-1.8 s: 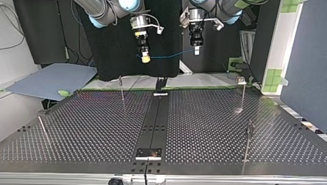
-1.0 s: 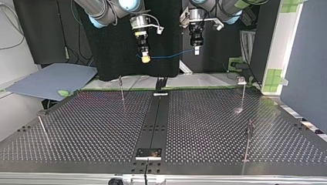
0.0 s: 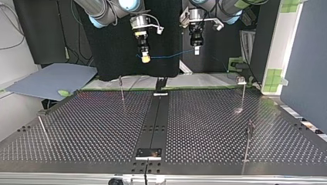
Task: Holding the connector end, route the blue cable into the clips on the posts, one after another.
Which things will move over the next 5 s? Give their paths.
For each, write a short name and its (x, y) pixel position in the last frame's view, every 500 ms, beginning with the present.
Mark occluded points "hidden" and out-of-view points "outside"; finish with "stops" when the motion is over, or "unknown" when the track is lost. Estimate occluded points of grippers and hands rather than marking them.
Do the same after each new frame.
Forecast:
blue cable: (185, 52) (185, 52) (185, 52) (185, 52) (185, 52) (185, 51) (185, 49) (184, 49) (183, 48) (182, 45) (189, 52)
robot's left gripper: (197, 53) (197, 53) (197, 53) (197, 53) (197, 53) (197, 53) (197, 50) (197, 50) (197, 50) (195, 46) (205, 48)
robot's right gripper: (146, 59) (146, 59) (146, 59) (146, 59) (146, 59) (146, 59) (146, 59) (145, 55) (143, 51) (141, 53) (146, 63)

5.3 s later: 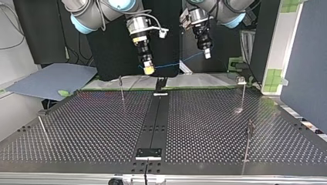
blue cable: (193, 56) (205, 65) (218, 73) (230, 82) (235, 91) (237, 97) (241, 107) (241, 110) (242, 113) (242, 115) (244, 116)
robot's left gripper: (208, 56) (217, 72) (235, 86) (266, 93) (264, 101) (266, 102) (274, 114) (267, 121) (271, 125) (270, 130) (270, 131)
robot's right gripper: (150, 69) (155, 74) (167, 75) (176, 80) (183, 90) (189, 103) (191, 113) (196, 116) (192, 120) (192, 122) (196, 122)

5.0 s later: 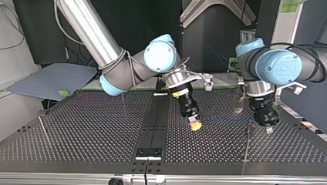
blue cable: (244, 116) (243, 123) (242, 124) (243, 125) (243, 125) (243, 124) (243, 123) stops
robot's left gripper: (270, 131) (270, 139) (269, 142) (270, 145) (268, 143) (270, 133) (271, 123) (265, 109) (262, 110) (251, 109) (250, 108)
robot's right gripper: (196, 122) (191, 127) (189, 131) (187, 131) (186, 131) stops

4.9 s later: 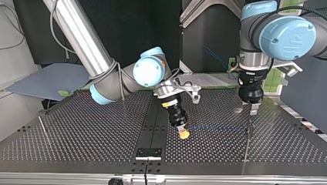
robot's left gripper: (250, 108) (253, 114) (254, 115) (250, 115) (235, 115) (236, 127) (234, 133) (233, 134) (234, 134) (232, 133) (220, 125)
robot's right gripper: (184, 131) (184, 131) (184, 131) (185, 130) (186, 129) (188, 128) (187, 128) (187, 128) (186, 128) (181, 128) (173, 122)

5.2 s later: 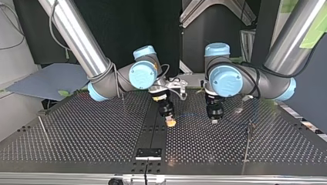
blue cable: (237, 119) (235, 119) (232, 118) (230, 117) (227, 116) (223, 114) (219, 113) (215, 110) (211, 107) (207, 103) (205, 102)
robot's left gripper: (215, 122) (205, 114) (202, 111) (195, 107) (189, 95) (181, 91) (172, 85) (164, 79) (157, 68) (151, 64) (150, 64)
robot's right gripper: (171, 119) (168, 112) (163, 104) (160, 97) (155, 91) (150, 87) (145, 81) (139, 75) (133, 67) (124, 62) (116, 62)

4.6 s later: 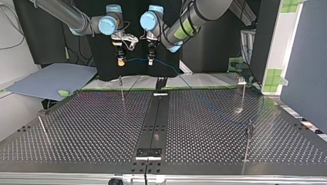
blue cable: (206, 103) (205, 102) (204, 100) (202, 99) (201, 99) (199, 100) (197, 101) (196, 101) (196, 100) stops
robot's left gripper: (151, 64) (150, 64) (149, 61) (142, 63) (139, 66) (135, 68) (133, 69) (130, 73) (132, 75) (128, 76) (128, 78)
robot's right gripper: (122, 61) (116, 63) (118, 64) (115, 64) (111, 64) (108, 67) (106, 71) (104, 73) (103, 73) (101, 77) (98, 80)

